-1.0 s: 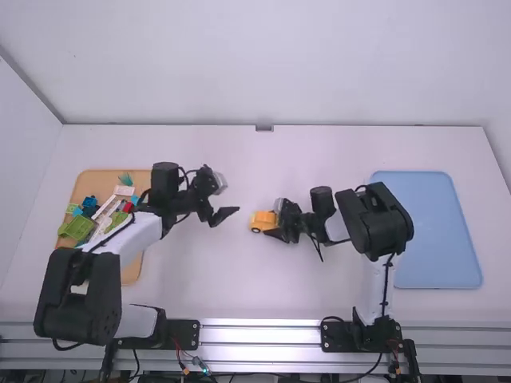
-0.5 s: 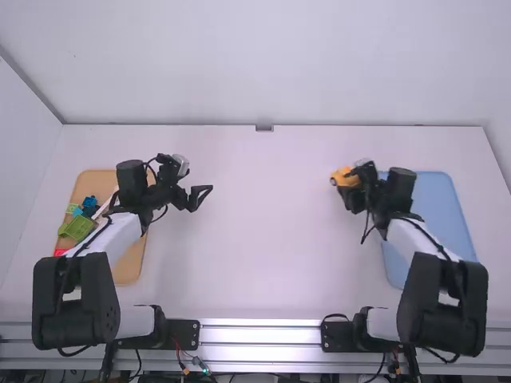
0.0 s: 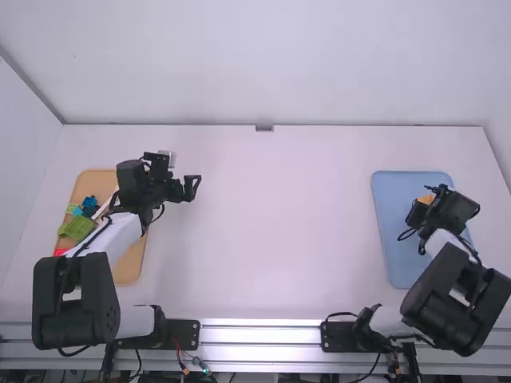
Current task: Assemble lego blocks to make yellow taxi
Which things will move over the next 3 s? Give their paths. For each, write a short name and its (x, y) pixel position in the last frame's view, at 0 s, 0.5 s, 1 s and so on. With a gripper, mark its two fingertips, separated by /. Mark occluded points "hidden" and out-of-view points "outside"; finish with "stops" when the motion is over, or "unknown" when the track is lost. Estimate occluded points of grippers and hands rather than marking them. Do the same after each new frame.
yellow lego taxi: (426, 207) (418, 217) (413, 223) hidden (413, 223) stops
robot's left gripper: (173, 173)/(200, 177) (168, 178)/(196, 179) (169, 184)/(197, 184) (179, 169)/(212, 177) (153, 163)/(186, 166) (151, 191)/(173, 192) (162, 218)/(171, 219)
robot's right gripper: (416, 208)/(435, 215) (410, 214)/(430, 222) (392, 209)/(426, 219) (367, 184)/(404, 187) (359, 172)/(393, 173) (359, 188)/(382, 188) (359, 218)/(368, 218)

